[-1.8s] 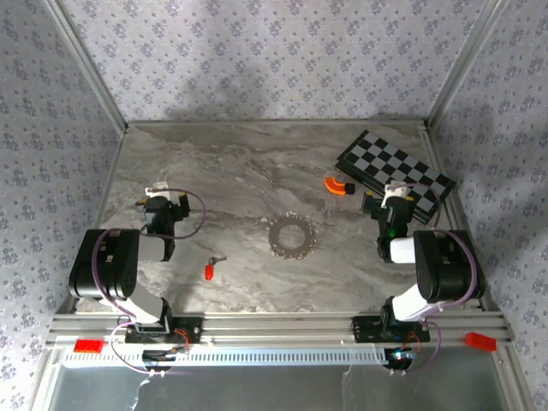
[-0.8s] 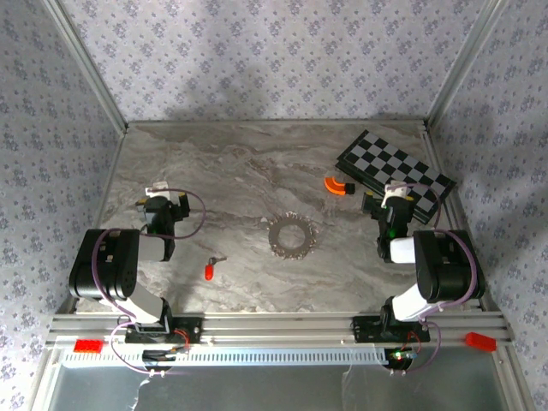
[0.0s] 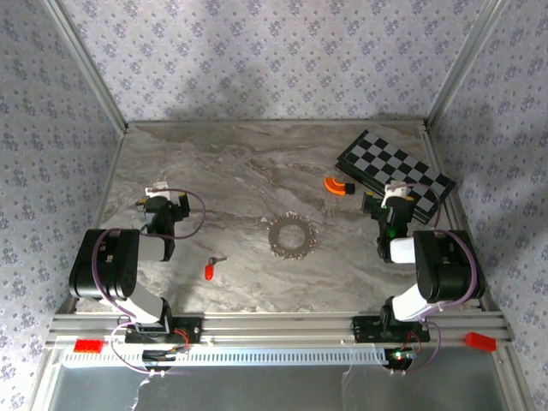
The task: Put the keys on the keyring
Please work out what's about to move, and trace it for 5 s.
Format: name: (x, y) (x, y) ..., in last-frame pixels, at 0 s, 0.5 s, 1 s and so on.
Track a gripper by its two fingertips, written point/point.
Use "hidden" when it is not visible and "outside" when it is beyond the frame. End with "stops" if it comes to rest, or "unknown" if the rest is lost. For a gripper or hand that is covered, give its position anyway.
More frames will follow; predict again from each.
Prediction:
robot's left gripper: (148, 201)/(177, 195) (147, 201)/(177, 195) (147, 201)/(177, 195) (147, 201)/(177, 195) (146, 198)/(176, 193) (163, 189)/(196, 187) (211, 217)/(240, 217) (248, 242)/(268, 246) (273, 251)/(285, 255) (290, 246)/(299, 251) (286, 249)/(293, 253)
robot's right gripper: (373, 193)/(402, 198) (373, 193)/(402, 198) (373, 193)/(402, 198) (373, 193)/(402, 198) (371, 191)/(401, 194) (369, 176)/(401, 184) (317, 207)/(348, 206) (304, 243)/(331, 238) (316, 248)/(341, 248) (326, 244)/(350, 249) (329, 244)/(352, 248)

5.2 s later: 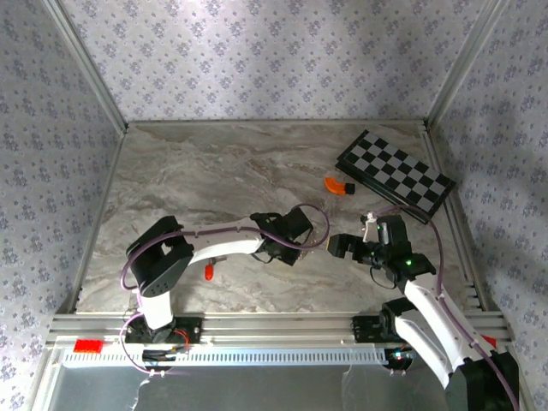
metal disc with keyrings: (291, 236) (291, 236) (291, 236) (291, 236) (291, 236) (291, 237) (291, 237) (289, 243) (281, 255) (272, 266) (275, 277)
robot's left gripper: (286, 251)/(291, 254) (286, 252)/(291, 255) (286, 253)/(292, 256) (290, 256)/(294, 258) (290, 257)/(294, 259) (290, 257)/(293, 259) (291, 256)/(291, 256) (284, 244)/(284, 244) (272, 244)/(272, 244) (273, 249)/(273, 249) (273, 254)/(273, 254)
robot's right gripper: (330, 243)/(353, 248) (331, 242)/(354, 247) (331, 242)/(354, 247) (332, 242)/(355, 247) (332, 241)/(355, 246) (333, 241)/(356, 246) (332, 241)/(355, 246) (324, 233)/(340, 229) (305, 245)/(309, 231) (286, 260)/(286, 243) (280, 267)/(281, 250)

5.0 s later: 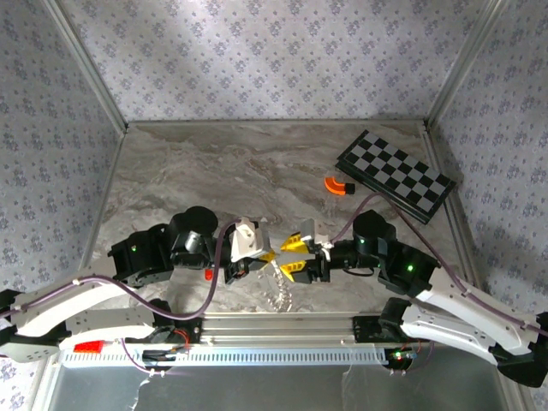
metal disc with keyrings: (275, 277) (277, 265) (272, 268) (276, 268) (280, 267) (280, 257) (282, 265) (285, 271) (281, 262) (279, 262) (288, 255)
robot's left gripper: (273, 254)/(273, 254) (275, 257)/(275, 257) (272, 258)/(272, 258) (269, 247)/(273, 264) (272, 245)/(274, 256) (278, 244)/(279, 253) (282, 249)/(282, 251) (282, 249)/(282, 250) (281, 248)/(281, 248) (278, 245)/(278, 245) (287, 239)/(287, 239)
robot's right gripper: (280, 267)/(281, 250) (279, 263)/(279, 257) (276, 261)/(276, 261) (280, 258)/(280, 258) (285, 247)/(285, 247) (286, 250)/(286, 250) (287, 252)/(287, 251) (287, 252)/(287, 251) (286, 254)/(287, 248) (295, 244)/(301, 230) (300, 252)/(307, 251)

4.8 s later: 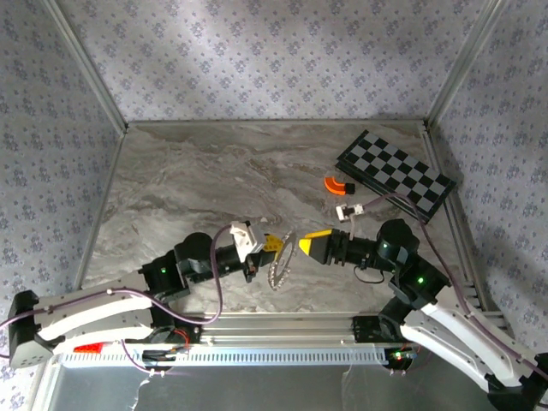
metal disc with keyrings: (283, 260) (295, 247) (298, 251) (301, 253) (303, 254) (305, 256) stops
robot's left gripper: (282, 242)/(282, 242) (294, 237)/(294, 237) (300, 238)/(300, 238) (301, 237)/(301, 237) (304, 238)/(304, 238) (308, 237)/(308, 237) (309, 238)/(309, 238) (310, 238)/(310, 238) (311, 236)/(311, 237) (311, 237)/(311, 237) (306, 235)/(306, 235)
robot's right gripper: (299, 242)/(305, 238) (304, 256)/(310, 259) (310, 250)/(312, 253) (311, 250)/(313, 254) (312, 250)/(312, 254) stops

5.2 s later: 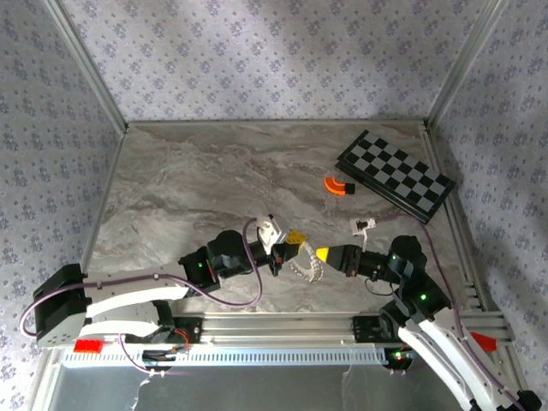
metal disc with keyrings: (306, 260) (311, 261) (313, 277) (298, 280) (289, 287) (292, 275) (299, 278) (302, 274) (304, 275) (302, 269) (297, 271)
robot's left gripper: (304, 237)/(304, 237) (299, 247)/(301, 251) (278, 254)/(284, 268) (282, 255)/(285, 272) (285, 261)/(286, 270) (286, 256)/(287, 266) (290, 256)/(291, 266) (295, 253)/(296, 263) (299, 255)/(299, 260) (299, 256)/(299, 256) (290, 259)/(290, 259)
robot's right gripper: (317, 252)/(317, 252) (318, 252)/(318, 252) (312, 263)/(312, 263) (295, 265)/(295, 265) (295, 263)/(295, 262) (298, 264)/(298, 264) (299, 261)/(299, 261) (302, 255)/(302, 255) (301, 256)/(301, 255) (301, 256)/(301, 255) (306, 265)/(308, 250)

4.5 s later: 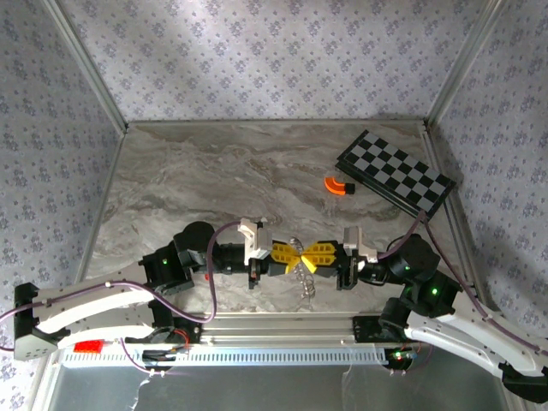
metal disc with keyrings: (302, 269) (297, 271) (292, 273) (288, 276) (287, 278) (286, 276) (288, 275) (286, 275) (289, 277) (289, 277) (280, 264)
robot's left gripper: (299, 256)/(299, 256) (290, 259)/(290, 259) (286, 264)/(286, 264) (285, 265)/(285, 265) (286, 264)/(286, 264) (276, 259)/(277, 268) (285, 258)/(286, 267) (286, 262)/(286, 262) (286, 260)/(286, 263) (286, 261)/(286, 261) (278, 249)/(278, 249)
robot's right gripper: (301, 257)/(301, 254) (306, 265)/(308, 250) (296, 268)/(299, 251) (291, 269)/(292, 256) (289, 265)/(289, 264) (289, 264)/(289, 264) (287, 264)/(287, 264) (288, 264)/(289, 264) (289, 264)/(289, 264) (289, 264)/(289, 263) (288, 271)/(295, 238)

